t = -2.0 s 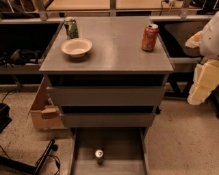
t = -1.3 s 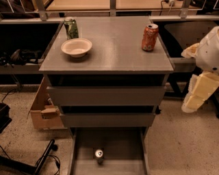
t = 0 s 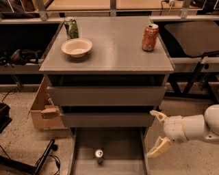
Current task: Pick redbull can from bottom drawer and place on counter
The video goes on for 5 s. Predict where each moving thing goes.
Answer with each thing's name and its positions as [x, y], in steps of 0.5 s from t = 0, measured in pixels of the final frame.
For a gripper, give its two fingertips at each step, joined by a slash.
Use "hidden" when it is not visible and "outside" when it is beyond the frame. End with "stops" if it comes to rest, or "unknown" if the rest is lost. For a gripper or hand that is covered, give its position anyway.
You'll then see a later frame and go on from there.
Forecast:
robot gripper: [149, 156]/[151, 112] [145, 157]/[147, 116] [134, 155]/[138, 116] [122, 154]/[128, 119] [115, 157]/[121, 126] [109, 161]/[115, 132] [101, 163]/[108, 135] [98, 165]/[104, 137] [97, 163]/[101, 140] [96, 159]/[100, 143] [95, 155]/[98, 146]

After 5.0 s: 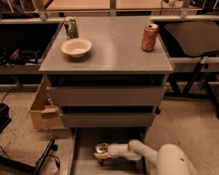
silver redbull can: [100, 153] [109, 149] [119, 144] [132, 117] [146, 90] [154, 64] [149, 42] [138, 34] [126, 30] [120, 34] [113, 37]
robot gripper: [95, 155]/[98, 146] [104, 150]/[107, 140] [113, 144]/[116, 134] [125, 115]/[130, 105] [138, 87]/[143, 77] [145, 59]/[151, 50] [140, 35]/[146, 28] [129, 25]/[136, 21] [118, 22]/[125, 18] [111, 26]/[119, 21] [105, 30]/[113, 25]

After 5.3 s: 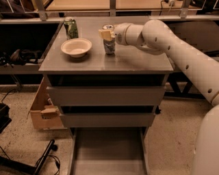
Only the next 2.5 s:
robot gripper: [100, 33]/[109, 27] [97, 35]/[112, 26] [95, 37]/[114, 26] [96, 35]/[116, 21] [102, 24]/[118, 9] [106, 17]/[120, 1]

